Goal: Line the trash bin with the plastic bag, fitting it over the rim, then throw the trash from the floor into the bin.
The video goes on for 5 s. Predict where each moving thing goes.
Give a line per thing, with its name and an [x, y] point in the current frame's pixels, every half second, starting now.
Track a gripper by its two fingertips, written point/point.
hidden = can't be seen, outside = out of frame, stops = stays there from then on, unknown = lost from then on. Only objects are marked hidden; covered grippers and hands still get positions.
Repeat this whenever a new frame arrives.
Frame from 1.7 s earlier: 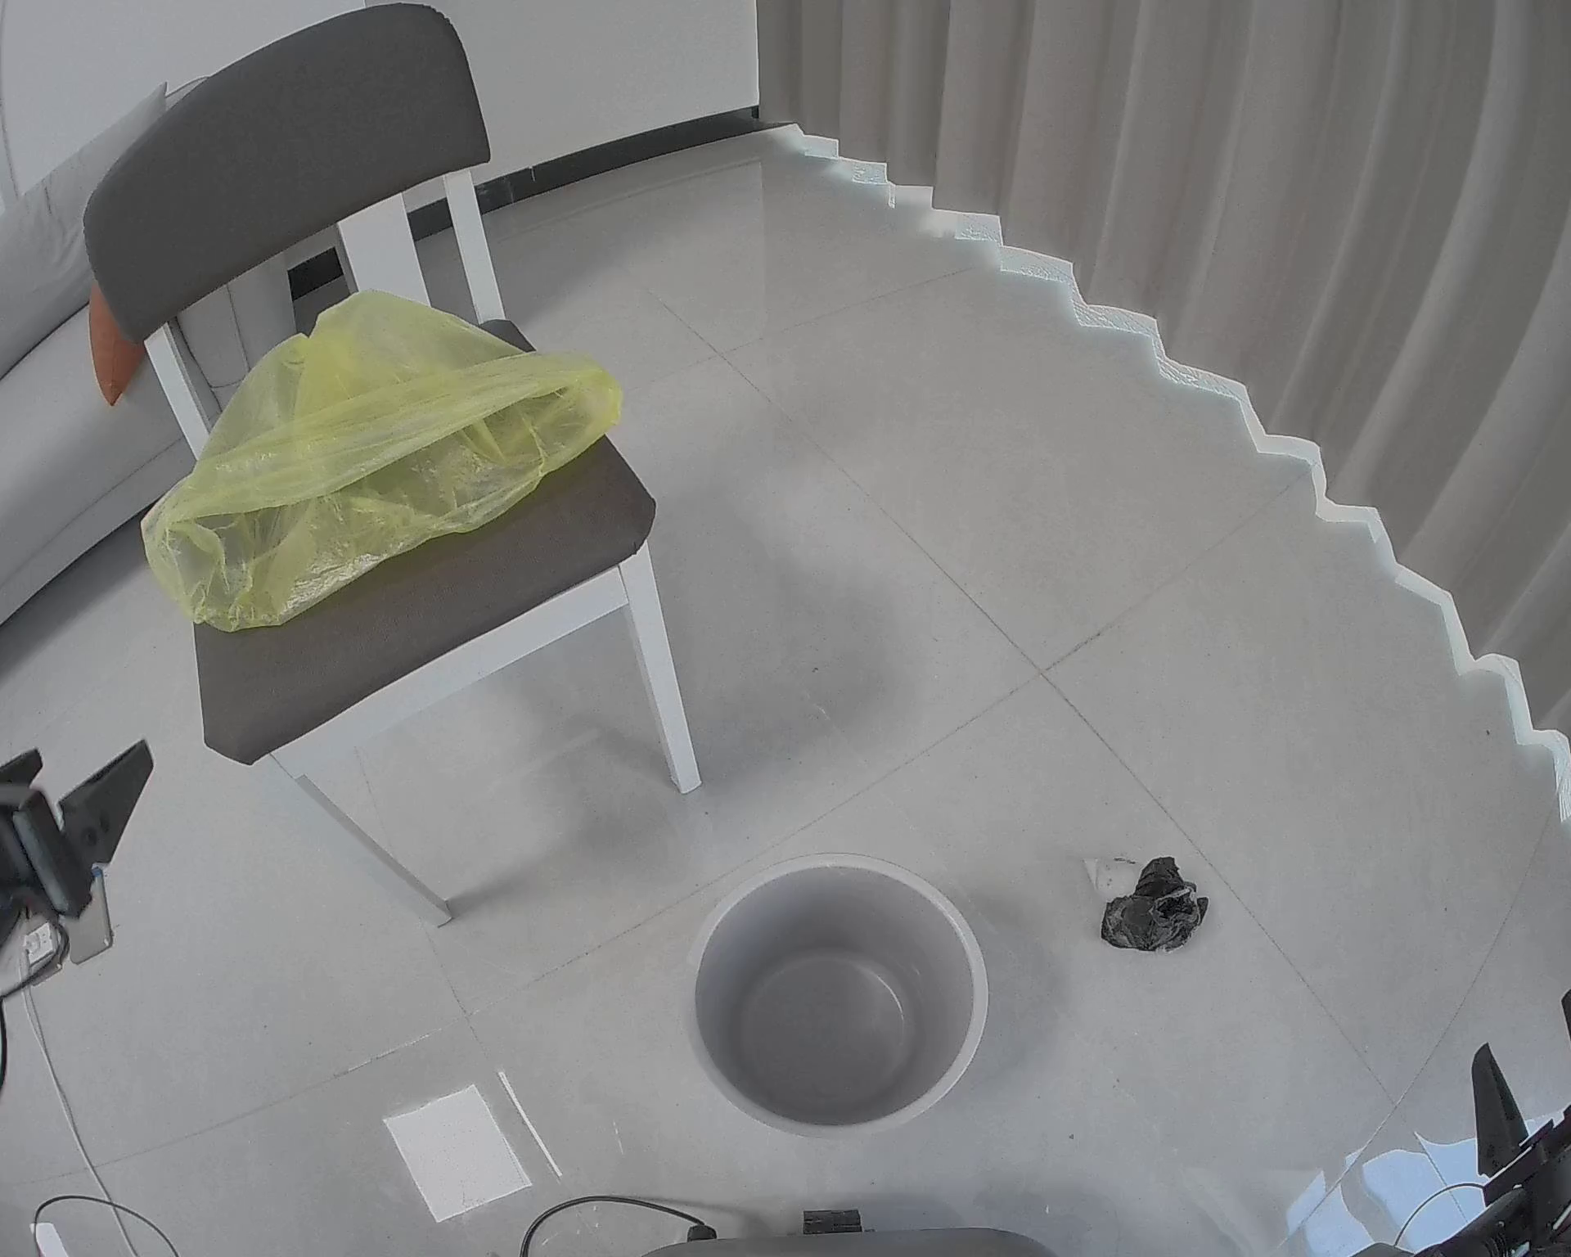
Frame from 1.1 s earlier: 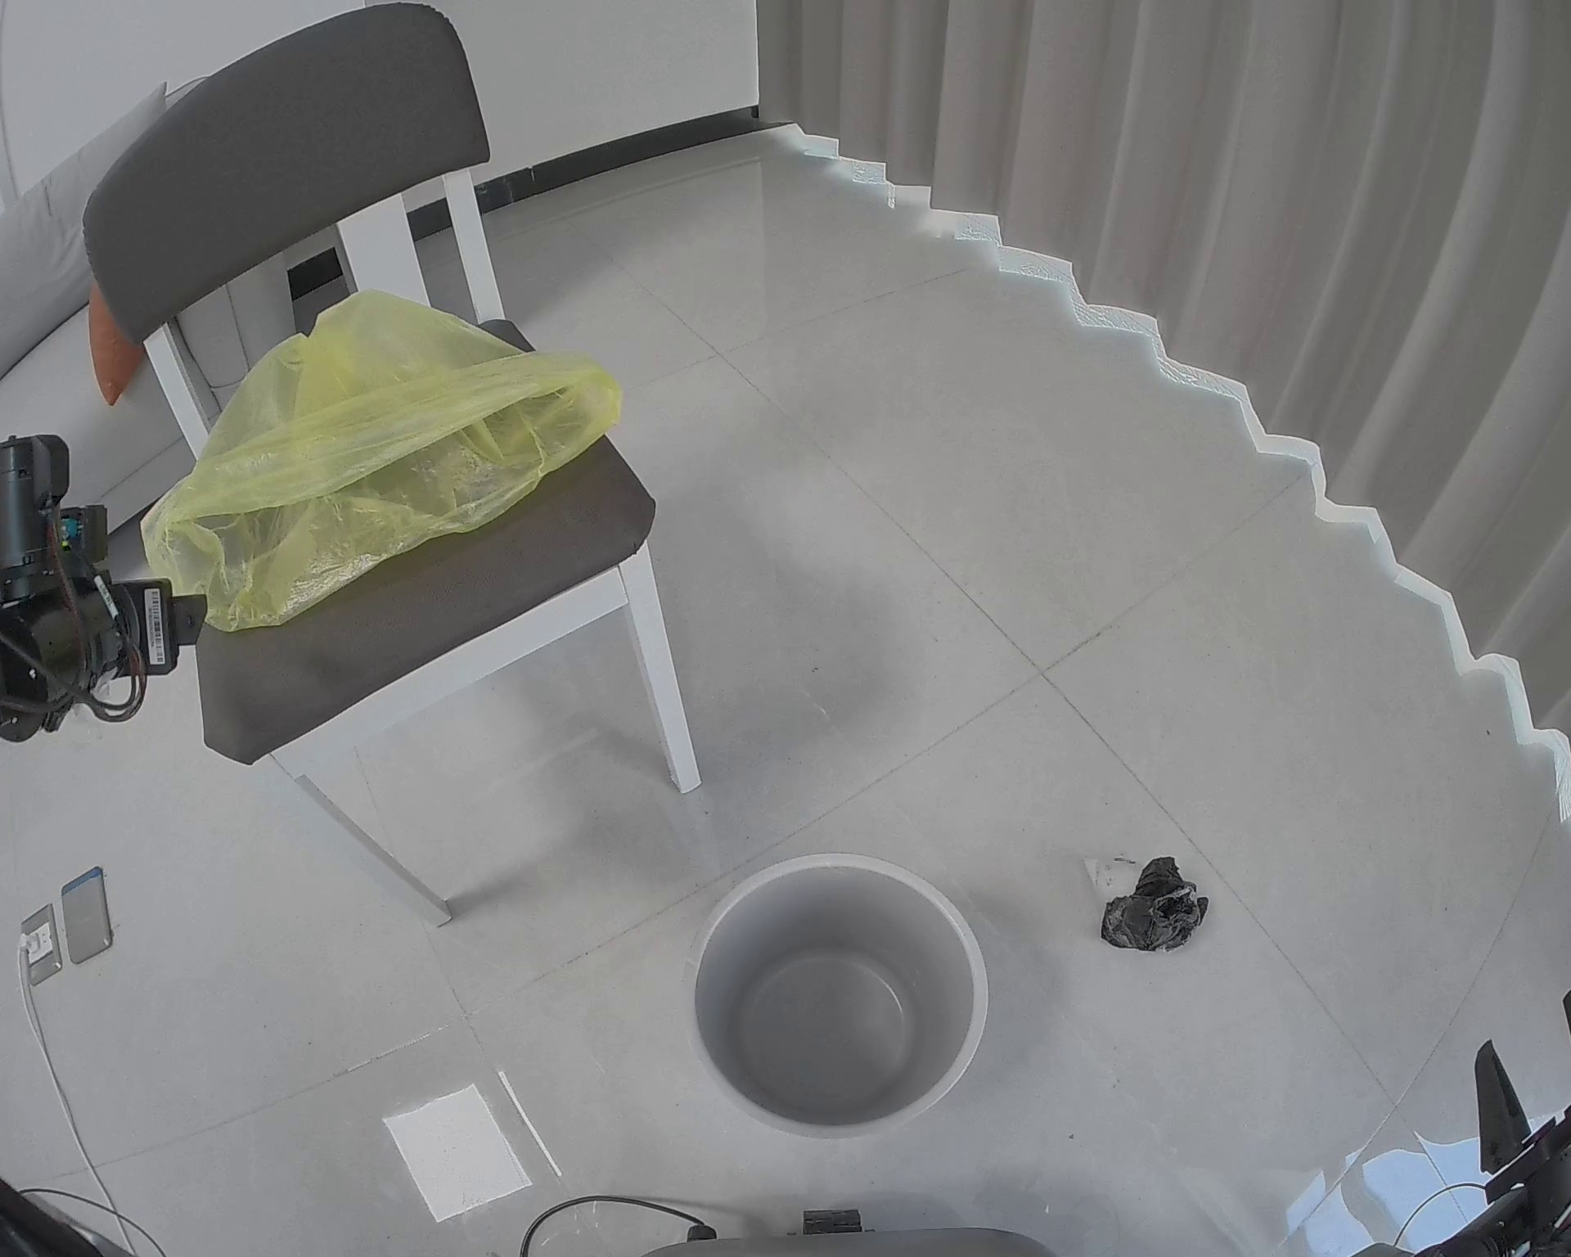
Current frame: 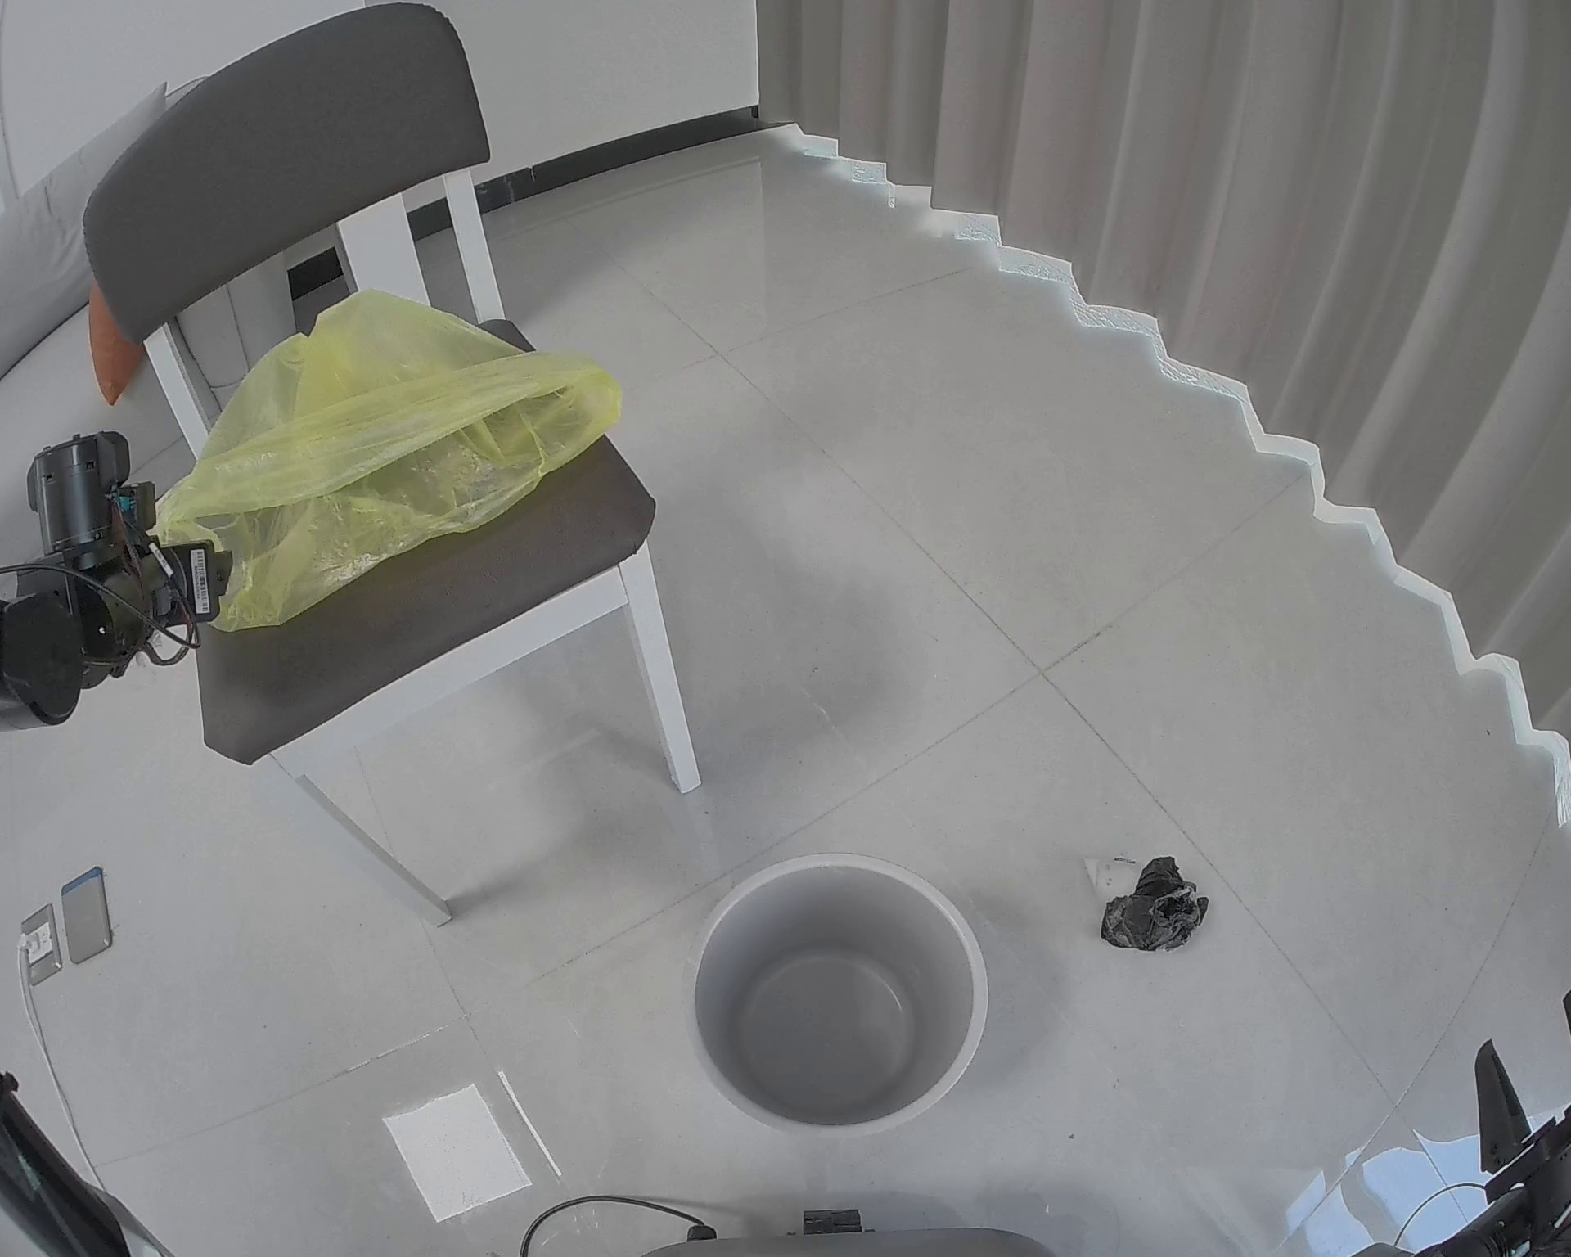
yellow plastic bag: [373, 457] [400, 434] [428, 411] [483, 474] [585, 593] [693, 619] [793, 669] [887, 685] [964, 627] [982, 609] [975, 598]
robot's left gripper: [147, 576]/[225, 568] [181, 541]/[186, 540] [287, 361]/[293, 361] [394, 225]/[400, 233] [414, 330]/[417, 347] [560, 430]/[564, 451] [704, 466]/[708, 490] [912, 444]/[918, 472] [1011, 407]/[1017, 435] [1046, 407]/[1053, 435] [1060, 249]/[1073, 272]
robot's right gripper: [1492, 1041]/[1569, 996] [1492, 1041]/[1569, 995] outside [1548, 592]/outside [1372, 593]/[1435, 580] [1326, 625]/[1366, 622] [1267, 638]/[1316, 639] [1165, 637]/[1215, 644] [1152, 736]/[1206, 733] [1151, 738]/[1191, 732] [1178, 755]/[1181, 754]

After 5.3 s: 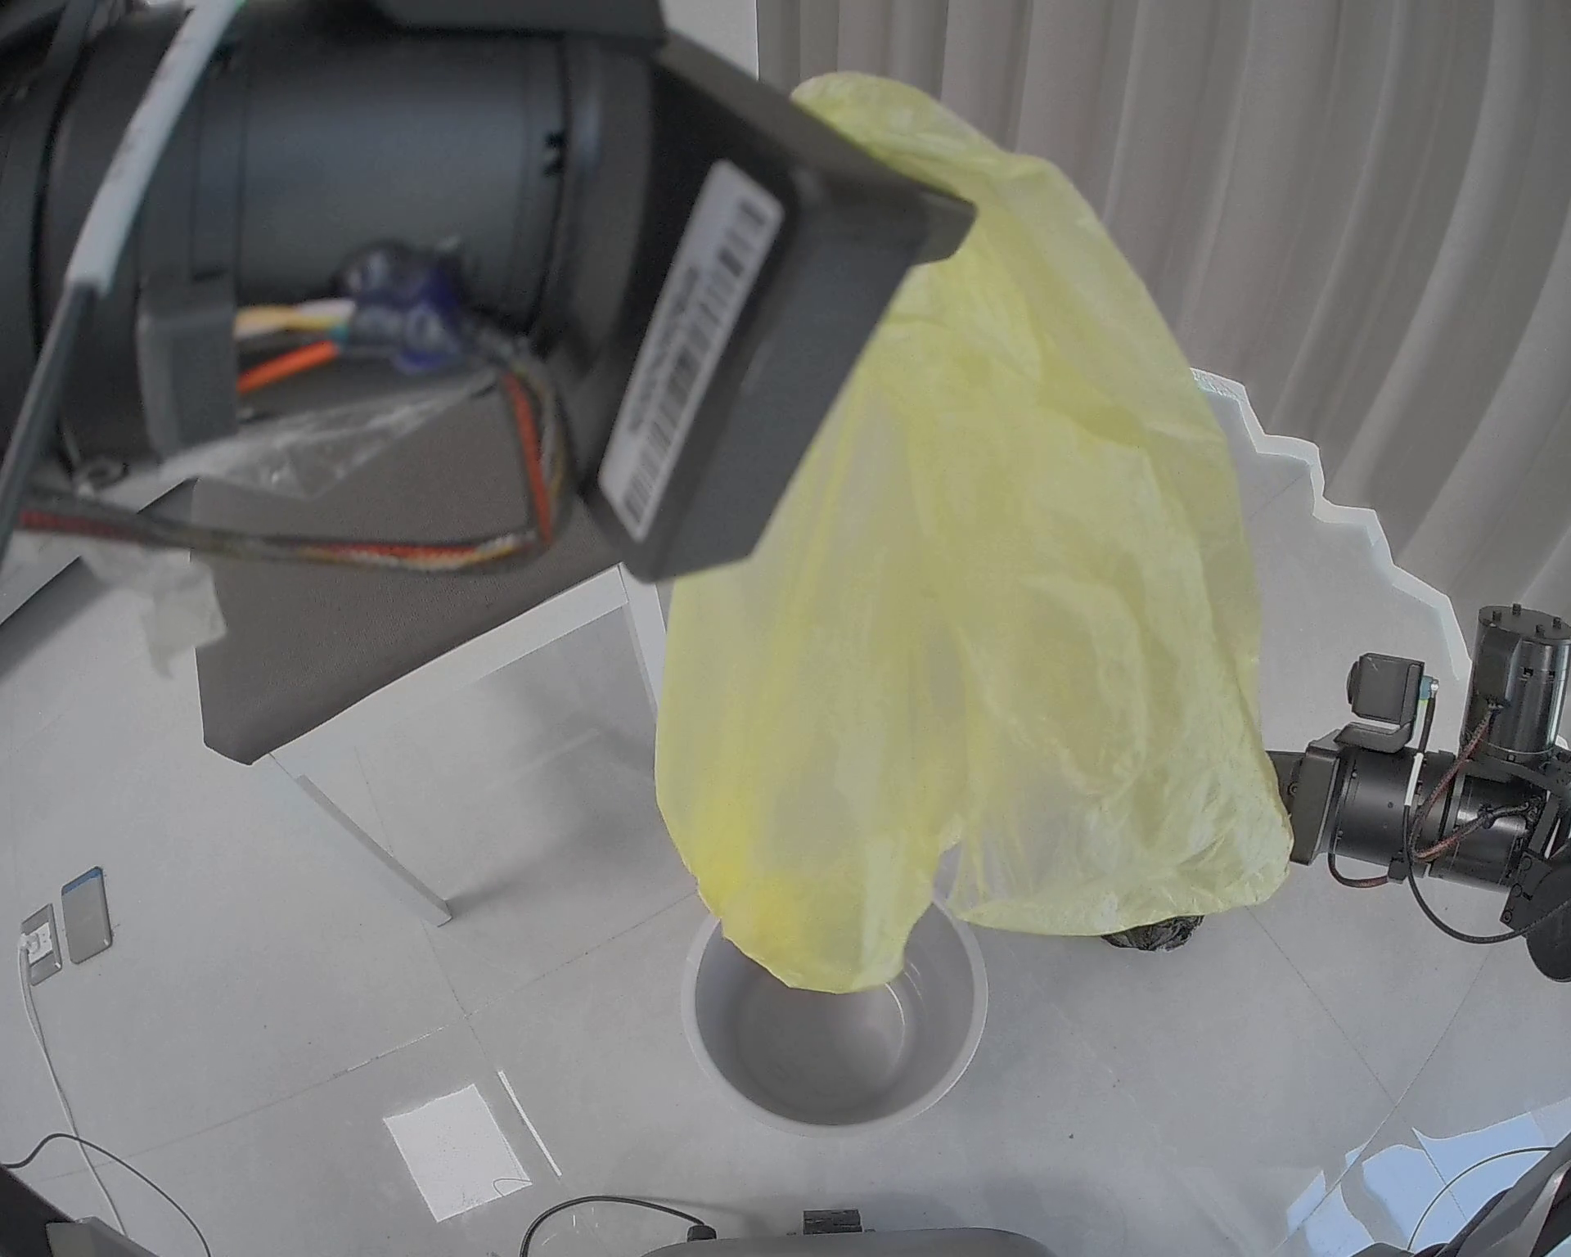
yellow plastic bag: [972, 560] [874, 633] [864, 847] [874, 901] [874, 937] [863, 977] [852, 1016] [847, 1028] [843, 1039] [832, 1033] [826, 1031]
robot's left gripper: [941, 232]/[956, 244] [601, 328]/[612, 331] [551, 711]/[559, 715] [629, 795]/[637, 797] [678, 875]/[685, 877] [651, 953]/[658, 955] [696, 1033]/[702, 1035] [680, 1077]/[685, 1078] [688, 1066]/[693, 1068] [643, 1043]/[734, 1069] [568, 1036]/[686, 1077]
robot's right gripper: [1180, 757]/[1182, 756] [1157, 800]/[1160, 799] [1124, 845]/[1128, 844] [1087, 902]/[1090, 902] [1036, 962]/[1040, 961] [999, 976]/[1003, 975] [990, 964]/[993, 963] [998, 997]/[1002, 996] [984, 1008]/[1065, 972] [936, 947]/[1019, 906] [930, 923]/[1013, 876]

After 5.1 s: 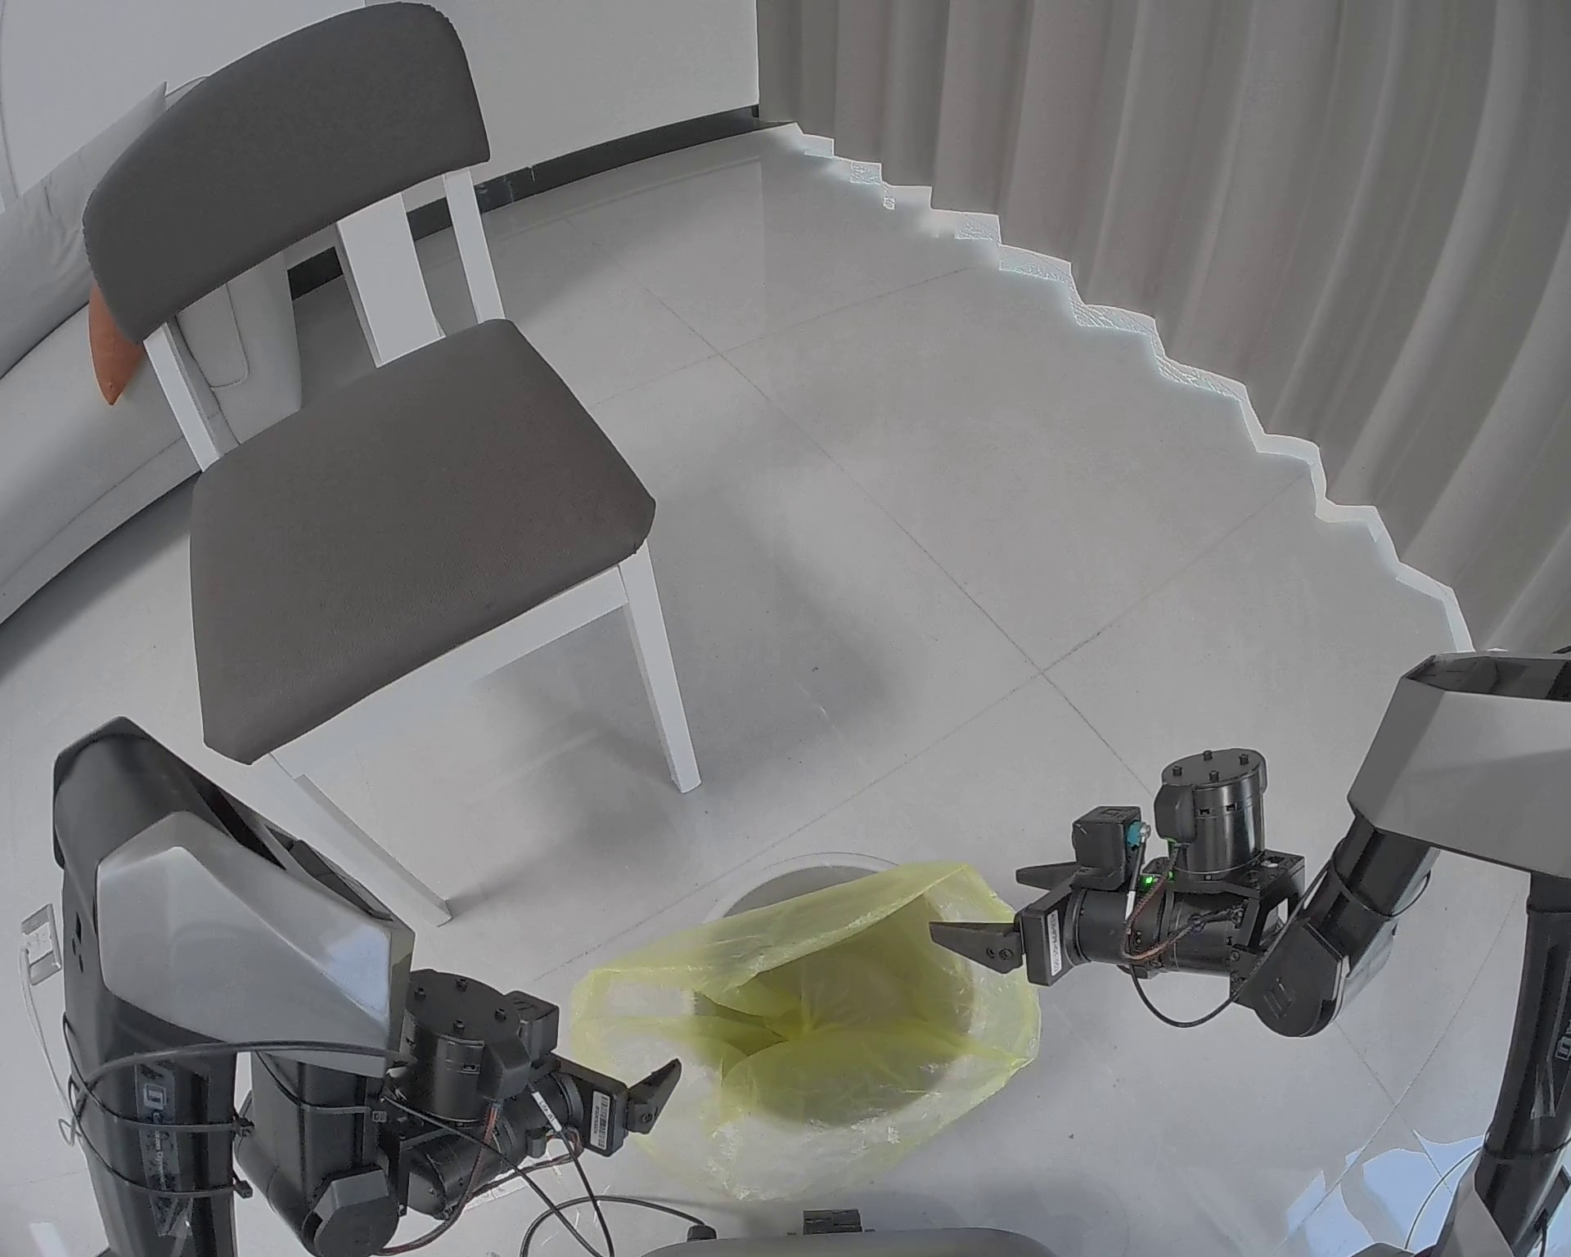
yellow plastic bag: [825, 1031] [825, 1031] [825, 1031] [825, 1027] [826, 1017] [827, 1008] [824, 996] [814, 982] [824, 984] stops
robot's left gripper: [555, 1026]/[674, 1074] [618, 881]/[735, 957] [763, 884]/[863, 974] [733, 876]/[830, 965] [779, 905]/[784, 909] [772, 837]/[778, 841] [779, 817]/[784, 820] [762, 800]/[768, 803] [792, 791]/[798, 793] [781, 820]/[822, 842] [701, 803]/[816, 854]
robot's right gripper: [936, 924]/[1019, 877] [1008, 928]/[1091, 882] [1061, 854]/[1143, 825] [1062, 851]/[1143, 822] [1063, 847]/[1144, 819] [1065, 843]/[1146, 815] [1070, 844]/[1149, 818] [1071, 850]/[1150, 824] [1069, 855]/[1147, 829] [1065, 864]/[1143, 837] [1053, 895]/[1131, 865]

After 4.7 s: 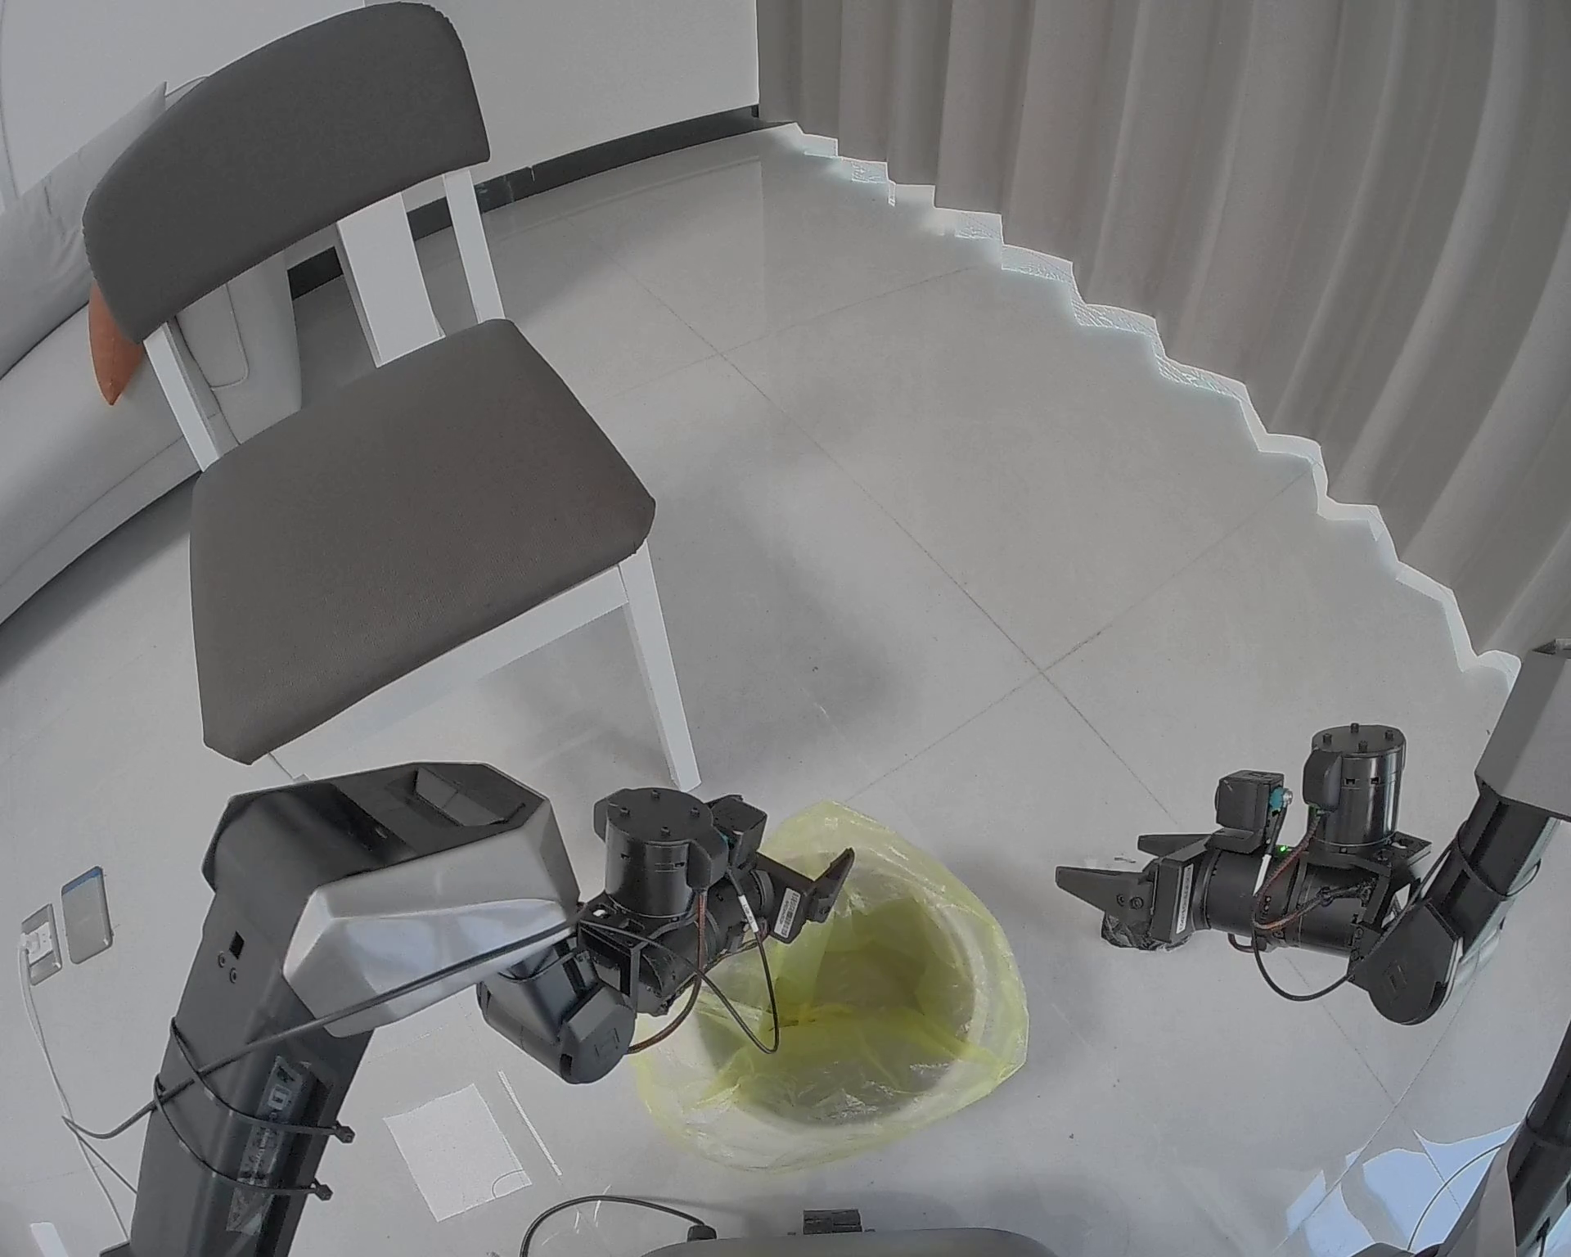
robot's left gripper: [743, 804]/[847, 859] [642, 846]/[759, 896] [572, 880]/[694, 924] [566, 928]/[680, 964] [566, 946]/[679, 981] [583, 963]/[686, 993] [640, 974]/[645, 976] [638, 988]/[644, 989] [631, 1007]/[637, 1009] [622, 1026]/[628, 1028] [619, 1012]/[625, 1014]
robot's right gripper: [1062, 870]/[1140, 843] [1048, 920]/[1126, 886] [975, 986]/[1052, 944] [967, 1001]/[1045, 958] [1003, 979]/[1007, 977] [1012, 980]/[1016, 979] [1031, 968]/[1034, 967] [1019, 968]/[1022, 967] [1019, 967]/[1022, 965] [1027, 981]/[1031, 979] [1011, 988]/[1066, 959]

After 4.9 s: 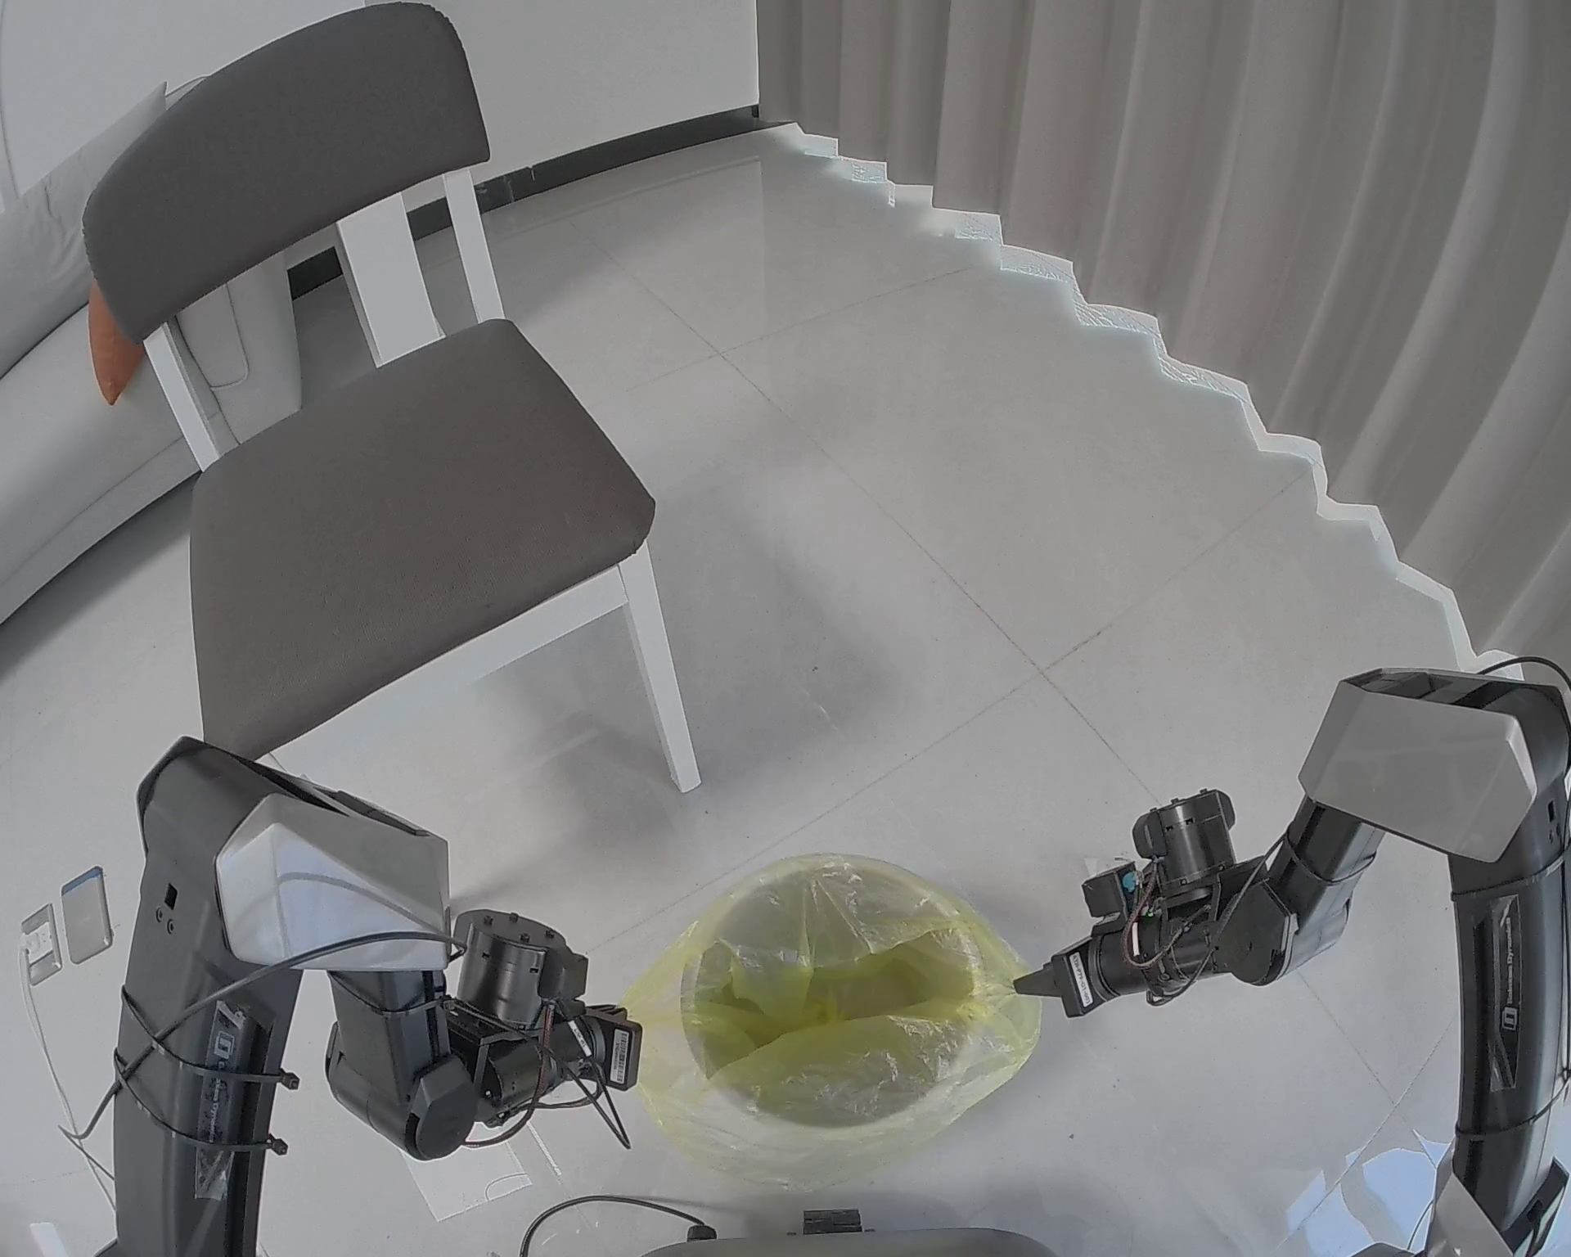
robot's left gripper: [619, 1018]/[624, 1020] [602, 1012]/[640, 1026] [548, 963]/[654, 999] [714, 949]/[821, 1017] [806, 1002]/[903, 1076] [821, 1032]/[912, 1102] [891, 1072]/[895, 1076] [921, 1137]/[926, 1141] [929, 1158]/[933, 1162] [925, 1133]/[967, 1174] [943, 1121]/[1028, 1202]
robot's right gripper: [1019, 982]/[1046, 969] [1026, 962]/[1100, 925] [988, 972]/[1066, 917] [1040, 919]/[1118, 867] [1074, 863]/[1151, 820] [1079, 853]/[1155, 811] stops

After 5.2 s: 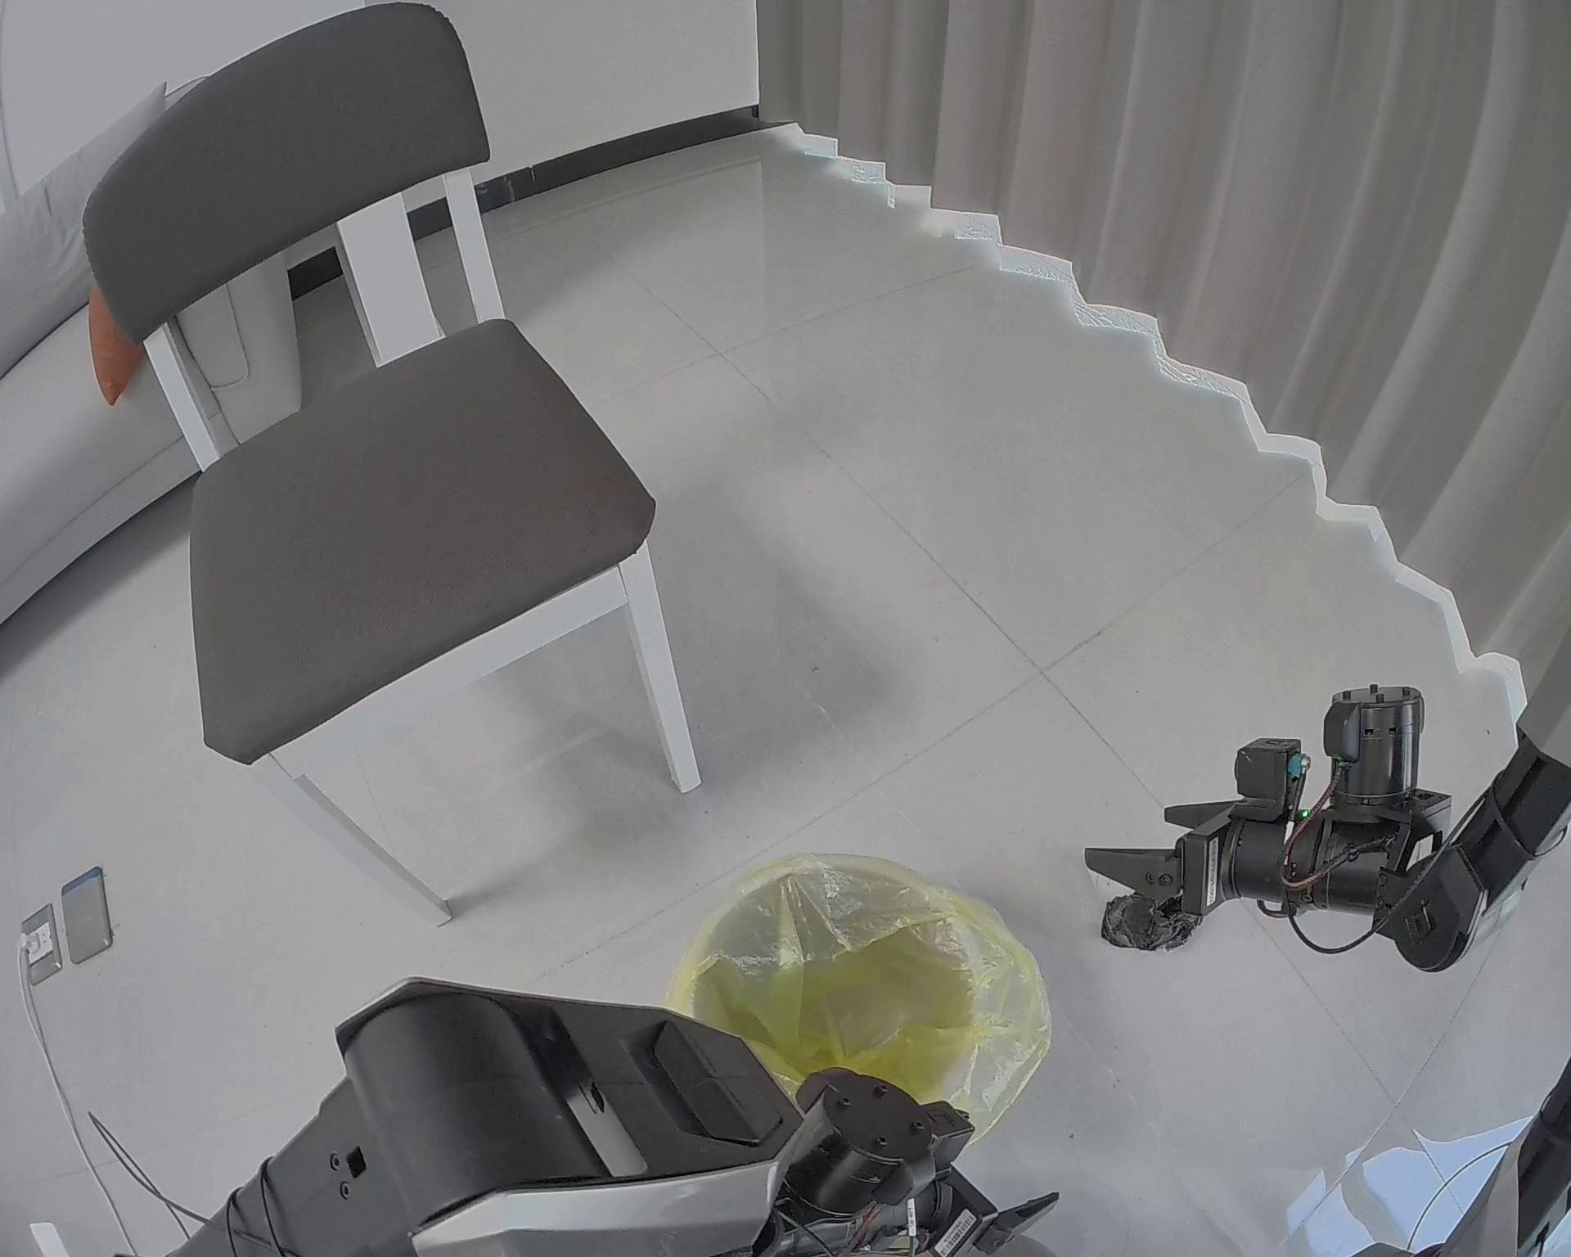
crumpled black trash: [1151, 908] [1151, 908] [1151, 908] [1151, 908] [1151, 908] [1151, 908] [1151, 908] [1151, 908] [1149, 915] [1144, 923] [1161, 872]
robot's left gripper: [965, 1123]/[1048, 1204] [975, 1135]/[1057, 1212] [982, 1081]/[1076, 1161] [861, 966]/[975, 1033] [779, 890]/[903, 948] [749, 868]/[878, 923] [739, 863]/[868, 916] [741, 866]/[870, 919] [743, 866]/[872, 919] [747, 874]/[876, 929] [734, 887]/[866, 947]
robot's right gripper: [1091, 852]/[1166, 815] [1092, 854]/[1168, 818] [1118, 835]/[1193, 808] [1120, 841]/[1193, 820] [1149, 857]/[1218, 830] [1144, 885]/[1211, 855] [1137, 864]/[1202, 837] [1140, 891]/[1204, 868] [1172, 893]/[1175, 892] [1190, 878]/[1194, 877] [1204, 827]/[1207, 826]

